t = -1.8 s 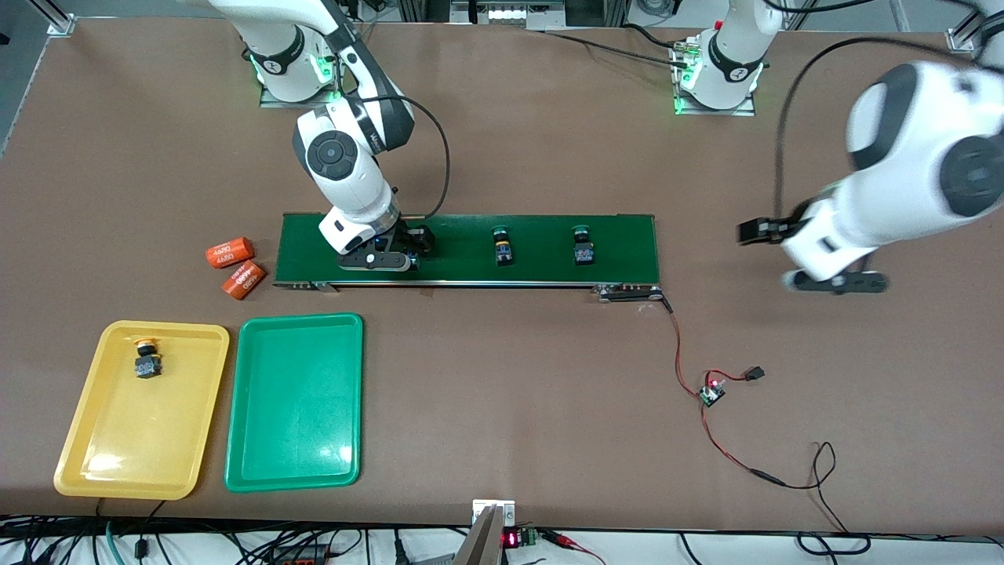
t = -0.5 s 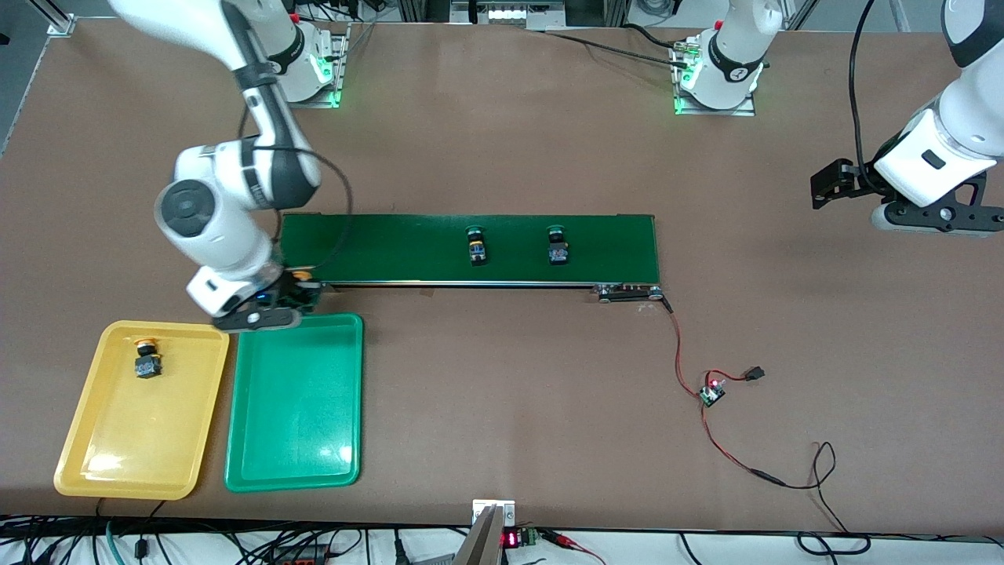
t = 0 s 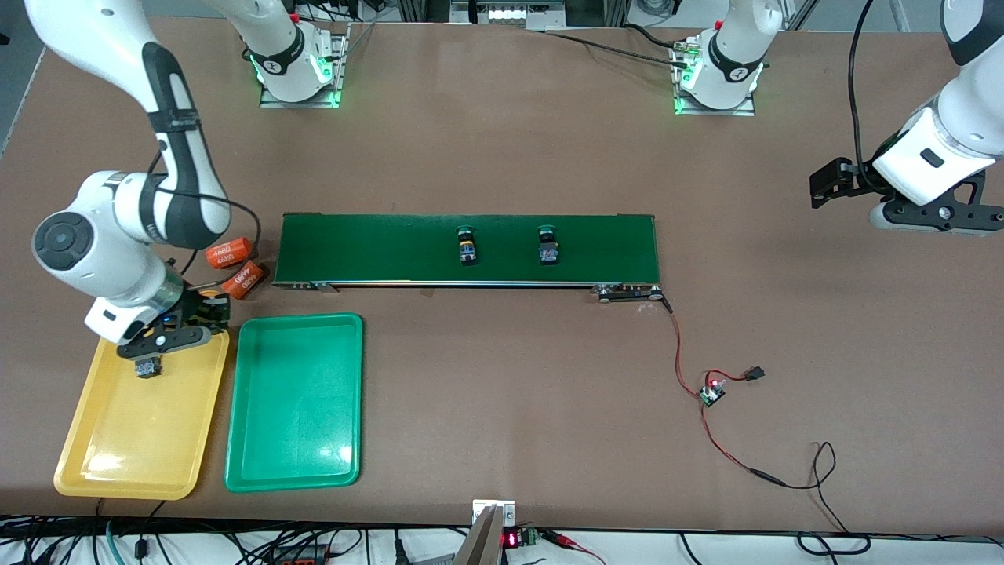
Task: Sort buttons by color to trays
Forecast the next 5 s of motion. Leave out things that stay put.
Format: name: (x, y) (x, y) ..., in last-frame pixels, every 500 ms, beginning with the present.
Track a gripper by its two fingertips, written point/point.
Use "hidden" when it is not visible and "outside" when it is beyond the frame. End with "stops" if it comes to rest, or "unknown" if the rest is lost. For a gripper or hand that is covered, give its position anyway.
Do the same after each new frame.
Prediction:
yellow-capped push button: (212, 308) (191, 324) (173, 341) (176, 364) stops
green-capped push button: (466, 246) (457, 246) (447, 246) (437, 246) (428, 246) (418, 246) (409, 246) (400, 246) (390, 246) (381, 246) (364, 253)
green-capped push button: (547, 245) (538, 245) (529, 245) (519, 245) (509, 245) (498, 245) (489, 245) (480, 245) (470, 245) (459, 245) (450, 245)
robot's left gripper: (815, 202)/(879, 207) (816, 199)/(880, 204) (808, 198)/(870, 204) (808, 200)/(870, 206) (809, 201)/(872, 207) (829, 198)/(894, 203) (831, 196)/(897, 202) (830, 194)/(896, 199) (837, 190)/(903, 196) (849, 194)/(915, 197) (848, 193)/(915, 196)
robot's right gripper: (205, 328)/(222, 325) (173, 340)/(189, 335) (166, 356)/(183, 351) (159, 365)/(192, 355) (177, 362)/(216, 349) (226, 310)/(270, 298) (311, 267)/(354, 261) (352, 259)/(395, 255) (364, 257)/(407, 252) (369, 257)/(398, 254) (365, 266)/(380, 264)

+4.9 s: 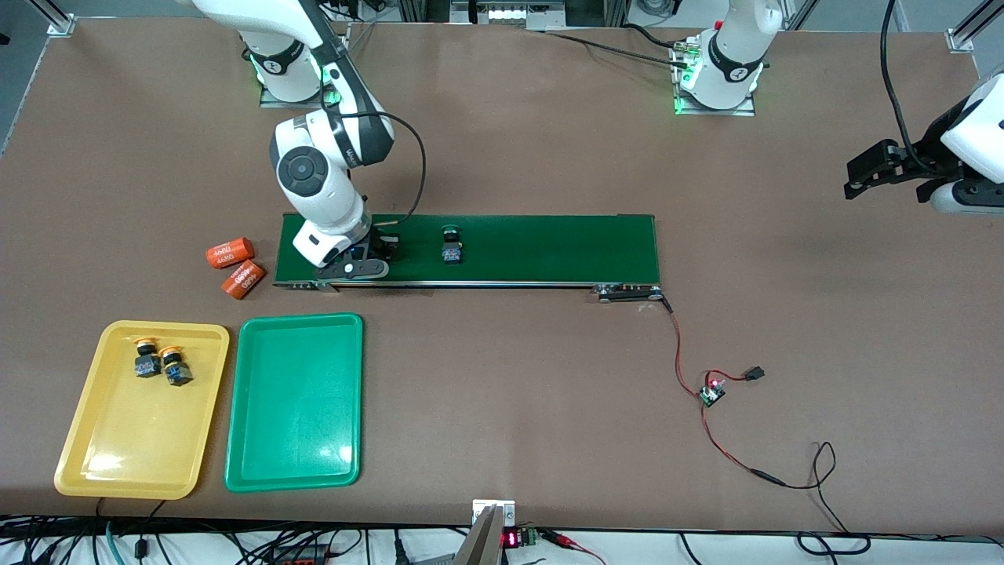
green-capped push button: (373, 246) (327, 278) (281, 310) (251, 336) (257, 351) (264, 365) stops
green-capped push button: (452, 245) (442, 245) (432, 245) (422, 245) (413, 245) (403, 245) (393, 245) (384, 245) (374, 245) (365, 245) (355, 245)
robot's right gripper: (370, 262)/(385, 261) (318, 294)/(335, 292) (247, 336)/(263, 333) (235, 357)/(251, 353) (250, 369)/(267, 366) (246, 374)/(278, 368) (272, 335)/(311, 327) (292, 267)/(333, 262) (311, 252)/(353, 250) (317, 257)/(360, 255) (325, 252)/(367, 250)

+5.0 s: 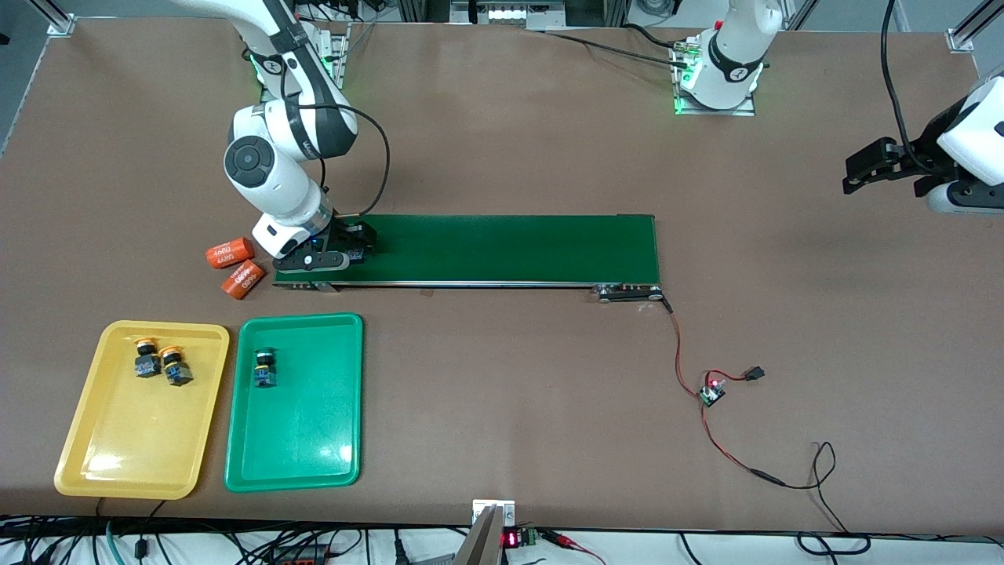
green-capped push button: (355, 245) (346, 245) (346, 255) (326, 299) (317, 331) (310, 344) (306, 361) stops
robot's right gripper: (326, 252)/(367, 249) (336, 254)/(363, 252) (340, 268)/(358, 266) (309, 323)/(328, 320) (303, 354)/(322, 351) (292, 370)/(311, 366) (279, 375)/(324, 366) (247, 332)/(298, 322) (152, 249)/(213, 238) (124, 206)/(186, 199) (79, 210)/(144, 206)

